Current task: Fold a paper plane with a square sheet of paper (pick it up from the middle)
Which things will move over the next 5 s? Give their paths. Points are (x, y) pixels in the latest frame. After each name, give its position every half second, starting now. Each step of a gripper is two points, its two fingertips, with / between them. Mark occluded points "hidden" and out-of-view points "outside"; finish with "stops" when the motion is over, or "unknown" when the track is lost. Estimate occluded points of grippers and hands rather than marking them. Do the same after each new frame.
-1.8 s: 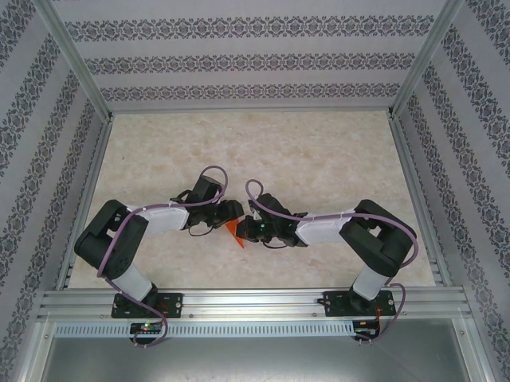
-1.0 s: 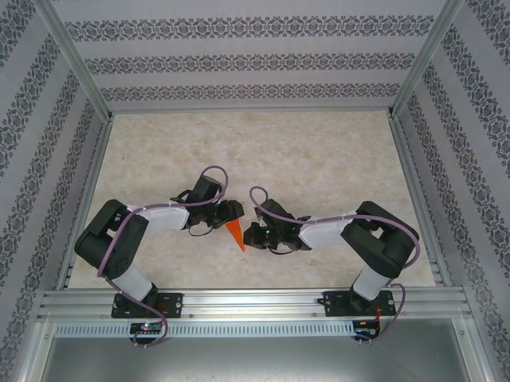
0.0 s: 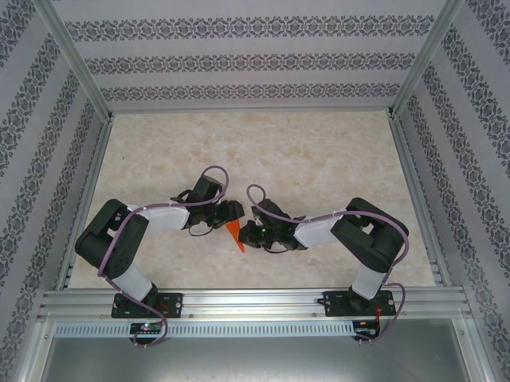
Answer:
robot's left gripper: (231, 220)/(242, 215) (231, 221)/(242, 215) (232, 220)/(243, 214) (232, 220)/(243, 215) (232, 221)/(243, 215) (232, 221)/(243, 215) (232, 221)/(244, 215) (234, 219)/(247, 214) (232, 209)/(241, 207) (235, 216)/(237, 215) (232, 217)/(233, 217)
robot's right gripper: (238, 241)/(239, 241) (238, 240)/(239, 240) (233, 243)/(234, 243) (234, 246)/(234, 246) (238, 254)/(238, 254) (232, 240)/(233, 241) (234, 243)/(234, 243) stops

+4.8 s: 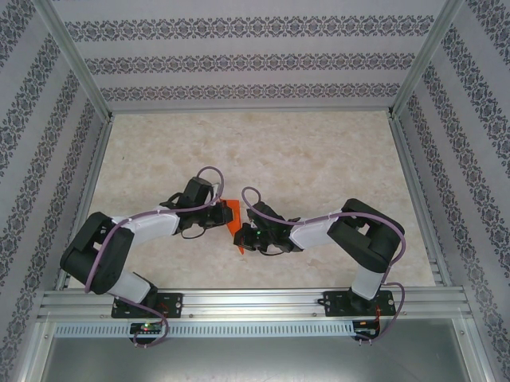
robot's left gripper: (232, 217)/(233, 217) (233, 220)/(233, 220) (228, 212)/(228, 212) (227, 205)/(227, 205) (218, 193)/(218, 193) (212, 185)/(212, 184) (228, 218)/(228, 218) (226, 223)/(226, 223) (226, 221)/(227, 221) (224, 217)/(224, 216) (217, 208)/(217, 208)

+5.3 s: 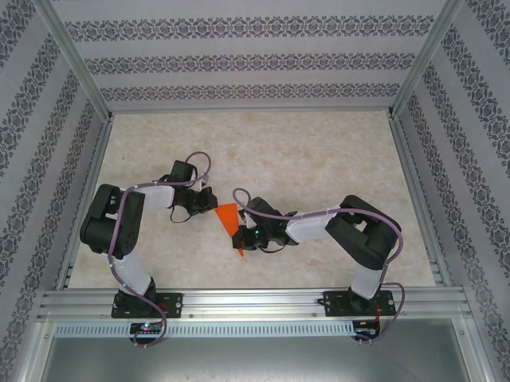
robot's left gripper: (217, 206)/(217, 206) (207, 188)/(207, 188) (227, 220)/(228, 220) (230, 221)/(230, 220) (230, 219)/(230, 219) (230, 219)/(230, 219) (231, 219)/(231, 219) (231, 219)/(231, 219) (228, 218)/(229, 218) (213, 205)/(226, 203) (210, 211)/(235, 210)
robot's right gripper: (235, 248)/(235, 248) (234, 248)/(234, 248) (234, 248)/(234, 248) (240, 248)/(240, 248) (238, 243)/(238, 243) (245, 252)/(245, 252) (236, 243)/(237, 243) (242, 254)/(242, 254) (248, 245)/(248, 245) (269, 218)/(279, 220) (283, 220)/(298, 227)

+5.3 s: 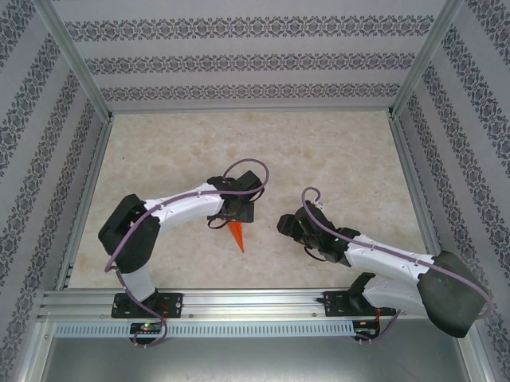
orange paper plane: (232, 218) (232, 218) (231, 220) (231, 221) (231, 221) (231, 221) (234, 221) (251, 210) (261, 206) stops
robot's left gripper: (218, 215)/(243, 215) (214, 220)/(229, 221) (215, 222)/(217, 222) (215, 223)/(216, 223) (216, 223)/(217, 223) (216, 223)/(217, 223) (215, 223)/(218, 222) (208, 209)/(217, 207) (204, 214)/(213, 212) (204, 214)/(213, 212) (197, 209)/(208, 206)
robot's right gripper: (282, 223)/(297, 230) (271, 222)/(286, 229) (250, 224)/(263, 228) (231, 226)/(243, 228) (229, 227)/(238, 229) (230, 231)/(237, 231) (232, 233)/(235, 233) (256, 213)/(257, 213) (263, 216)/(266, 216) (261, 216)/(269, 215) (268, 183)/(289, 183)

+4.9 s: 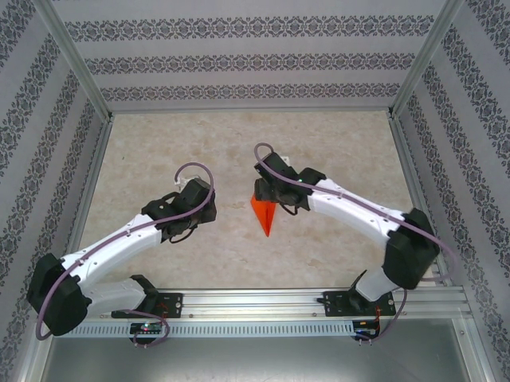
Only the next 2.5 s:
robot's left gripper: (199, 210)/(209, 208) (175, 204)/(204, 198) (129, 204)/(159, 192) (129, 196)/(158, 189) (146, 180)/(174, 178) (149, 177)/(176, 176)
robot's right gripper: (261, 191)/(279, 191) (315, 169)/(346, 174) (335, 169)/(364, 172) (343, 170)/(371, 174) (341, 166)/(368, 170) (341, 166)/(368, 170)

